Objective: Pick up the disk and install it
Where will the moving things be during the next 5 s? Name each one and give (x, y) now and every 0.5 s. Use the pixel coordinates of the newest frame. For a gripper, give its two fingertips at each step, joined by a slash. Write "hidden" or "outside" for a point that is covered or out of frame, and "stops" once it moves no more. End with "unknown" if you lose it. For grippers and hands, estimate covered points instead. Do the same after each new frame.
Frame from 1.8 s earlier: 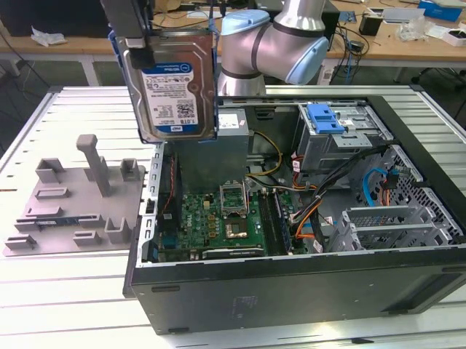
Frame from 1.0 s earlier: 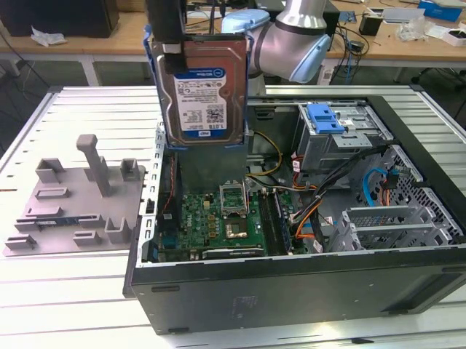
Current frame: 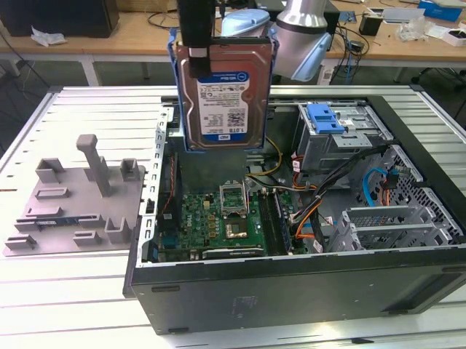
hard disk in blue caddy: (224, 95) (235, 96) (248, 99) (266, 103) (285, 107) (290, 109) (295, 111) (295, 111) (296, 112) (298, 114) (306, 123)
gripper: (205, 63)/(205, 75) (216, 65)/(217, 77) (226, 67)/(227, 79) (239, 69)/(241, 82) (257, 73)/(260, 86) (273, 79)/(277, 92) (274, 79)/(278, 92) (274, 79)/(278, 92) (274, 79)/(278, 93) (276, 84)/(280, 98) (282, 91)/(286, 105)

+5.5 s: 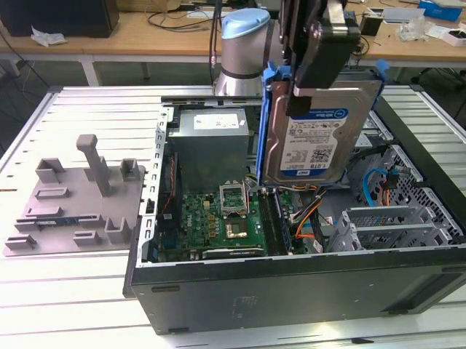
hard disk in blue caddy: (317, 129) (328, 133) (340, 138) (351, 142) (360, 145) (368, 144) (371, 143) stops
gripper: (294, 96)/(300, 112) (306, 101)/(312, 116) (317, 105)/(324, 121) (327, 109)/(335, 125) (337, 111)/(345, 128) (345, 111)/(353, 128) (349, 111)/(358, 128) stops

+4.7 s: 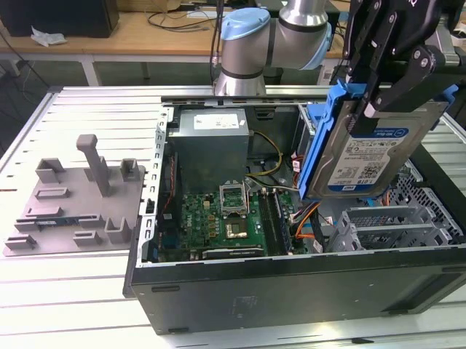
hard disk in blue caddy: (373, 145) (374, 145) (375, 146) (381, 146) (389, 146) (399, 148) (410, 151) (420, 153) (431, 155) (436, 157) (437, 158)
gripper: (351, 112)/(360, 129) (351, 112)/(361, 129) (352, 112)/(361, 129) (361, 113)/(371, 130) (371, 113)/(381, 130) (383, 115)/(395, 132) (396, 118)/(409, 135) (405, 121)/(418, 139) (415, 123)/(428, 141) (420, 125)/(434, 143) (420, 125)/(434, 143)

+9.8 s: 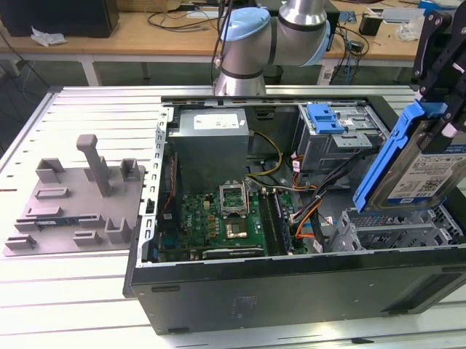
hard disk in blue caddy: (435, 160) (434, 161) (433, 161) (433, 162) (433, 164) (433, 165) (432, 166) (432, 168) (431, 169) stops
gripper: (416, 129)/(429, 146) (414, 129)/(428, 147) (414, 130)/(427, 147) (414, 131)/(427, 148) (414, 132)/(427, 150) (413, 134)/(426, 152) (413, 136)/(426, 153) (412, 137)/(425, 155) (411, 139)/(424, 157) stops

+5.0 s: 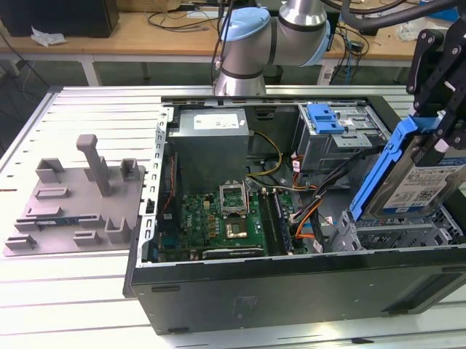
hard disk in blue caddy: (430, 171) (428, 173) (426, 175) (425, 178) (423, 181) (421, 184) (418, 188) (415, 192) (413, 196) (411, 199) (405, 206)
gripper: (410, 141)/(423, 159) (410, 143)/(422, 160) (408, 146)/(420, 164) (406, 149)/(418, 167) (404, 153)/(416, 170) (401, 157)/(413, 174) (400, 160)/(411, 178) (397, 166)/(408, 183) (395, 171)/(405, 188) (393, 174)/(403, 192) (391, 177)/(402, 194)

